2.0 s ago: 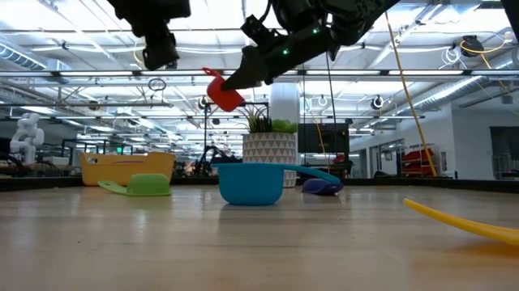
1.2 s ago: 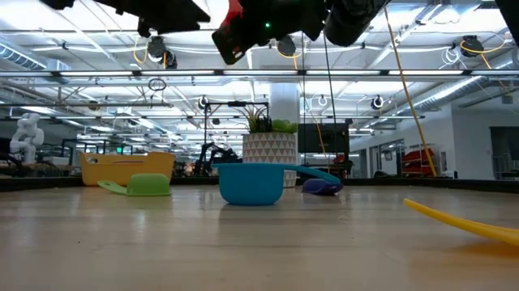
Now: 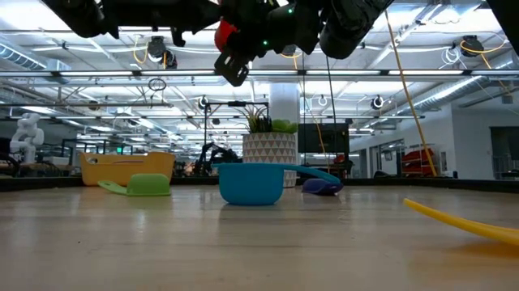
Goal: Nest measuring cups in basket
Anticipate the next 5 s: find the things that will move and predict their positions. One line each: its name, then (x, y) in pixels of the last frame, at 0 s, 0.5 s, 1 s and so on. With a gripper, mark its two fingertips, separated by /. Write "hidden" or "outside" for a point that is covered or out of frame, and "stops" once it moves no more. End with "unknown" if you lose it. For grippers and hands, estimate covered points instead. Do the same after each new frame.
red measuring cup: (229, 32) (216, 43) (201, 55) (208, 57) (216, 62) (224, 67) (229, 73) (230, 80) (226, 86) (188, 97) (144, 114)
robot's left gripper: (227, 12)/(228, 11) (217, 13)/(217, 13) (200, 41)/(200, 40) (207, 22)/(207, 22) (206, 16)/(205, 14) (193, 28)/(188, 32) (228, 68)/(222, 82) (226, 97)/(219, 108) (223, 104)/(223, 105) (189, 93)/(189, 94) (156, 114)/(156, 115)
robot's right gripper: (224, 46)/(224, 46) (224, 60)/(228, 53) (218, 18)/(223, 22) (211, 21)/(213, 27) (214, 23)/(214, 23) (232, 39)/(232, 39) (227, 65)/(227, 65) (228, 66)/(228, 66) (227, 64)/(227, 67) (241, 70)/(245, 77) (252, 79)/(256, 85)

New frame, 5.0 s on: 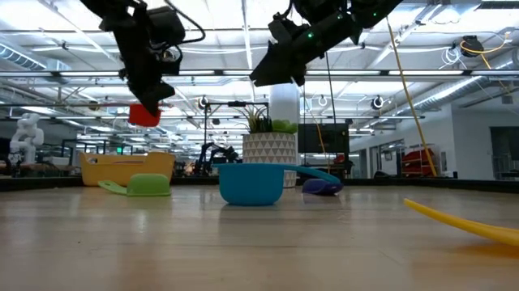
red measuring cup: (144, 114) (144, 129) (140, 148) (135, 154) (135, 159) (135, 165) stops
robot's left gripper: (156, 114)/(156, 115) (160, 127)/(160, 127) (155, 144)/(156, 145) (151, 148)/(153, 149) (152, 142)/(159, 146) (182, 112)/(187, 110) (202, 82)/(201, 79) (207, 67)/(205, 62) (199, 47)/(196, 39) (186, 51)/(179, 42) (184, 48)/(178, 40)
robot's right gripper: (252, 79)/(256, 85) (251, 78)/(255, 82) (250, 76)/(254, 81) (250, 76)/(254, 81) (250, 76)/(254, 81) (248, 74)/(252, 79) (258, 96)/(259, 101) (283, 109)/(282, 118) (289, 111)/(290, 119) (286, 138)/(291, 146) (294, 156)/(294, 169)

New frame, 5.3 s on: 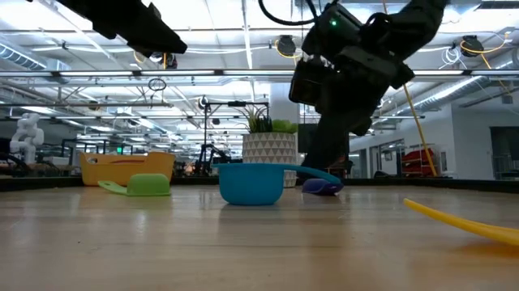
blue measuring cup: (261, 182) (264, 180) (273, 163) (255, 111) (250, 8) (240, 4) (232, 1) (230, 0) (223, 0) (208, 10) (204, 54)
robot's left gripper: (186, 49)/(179, 42) (201, 50)/(197, 45) (200, 48)/(195, 42) (203, 46)/(200, 40) (222, 26)/(222, 18) (231, 3)/outside outside (220, 9)/outside (233, 0)/outside (195, 12)/(194, 11) (173, 84)/(173, 83)
robot's right gripper: (309, 153)/(301, 177) (321, 187)/(315, 201) (316, 192)/(316, 192) (269, 144)/(269, 145) (239, 38)/(240, 38) (215, 25)/(215, 25) (212, 32)/(212, 32) (215, 13)/(215, 13) (214, 15)/(214, 15) (235, 68)/(239, 68) (234, 11)/(239, 7)

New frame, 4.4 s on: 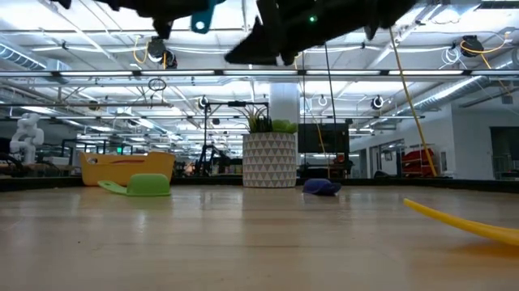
blue measuring cup: (209, 2) (205, 45) (204, 72) (205, 73) (208, 75) (215, 88) (219, 100) (219, 89) (219, 75) (213, 50) (209, 26)
robot's left gripper: (209, 5)/(209, 4) (173, 72)/(172, 71) (186, 90)/(186, 90) (186, 88)/(186, 87) (194, 82)/(191, 75) (183, 39)/(179, 30) (188, 48)/(185, 57) (194, 61)/(191, 82) (196, 57)/(195, 58) outside outside
robot's right gripper: (226, 58)/(229, 60) (234, 23)/(239, 19) (213, 36)/(219, 28) (216, 61)/(218, 58) (219, 61)/(220, 60) (230, 79)/(230, 79) (240, 111)/(241, 112) (234, 100)/(235, 101) (229, 91)/(230, 93) (228, 32)/(227, 51) outside/(204, 24)

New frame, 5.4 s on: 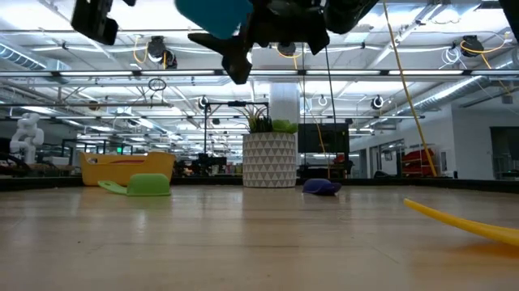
blue measuring cup: (211, 8) (195, 11) (198, 17) (201, 23) (205, 39) (210, 54) (214, 67) (217, 81) (184, 61) (154, 86) (141, 124)
robot's left gripper: outside outside outside outside outside (194, 23)/(183, 36) (220, 88)/(203, 108) (213, 102)/(212, 103) (191, 72)/(191, 73) (163, 93)/(164, 94) (154, 125)/(156, 125)
robot's right gripper: outside/(191, 32) outside/(194, 32) outside/(187, 3) outside (197, 9)/(197, 9) (200, 43)/(200, 43) (204, 54)/(204, 54) (205, 58)/(206, 59) (234, 72)/(240, 80) (249, 83)/(255, 91) (255, 63)/(259, 71)

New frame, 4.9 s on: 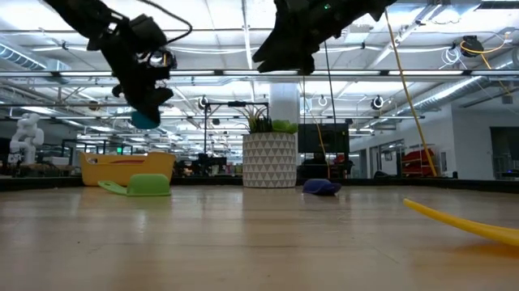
blue measuring cup: (142, 120) (140, 142) (139, 154) (135, 158) (135, 164) stops
robot's left gripper: (158, 121)/(159, 121) (156, 145)/(158, 145) (159, 154)/(161, 154) (155, 152)/(161, 154) (157, 128)/(166, 129) (164, 102)/(162, 100) (136, 85)/(126, 81) (153, 10)/(127, 2) (247, 11)/(191, 21) (296, 91)/(255, 125) (321, 90)/(292, 119)
robot's right gripper: (255, 62)/(260, 71) (253, 61)/(258, 69) (254, 62)/(259, 70) (254, 60)/(258, 69) (255, 61)/(259, 70) (277, 82)/(280, 90) (309, 80)/(308, 91) (306, 59)/(308, 73) outside/(358, 37) outside outside

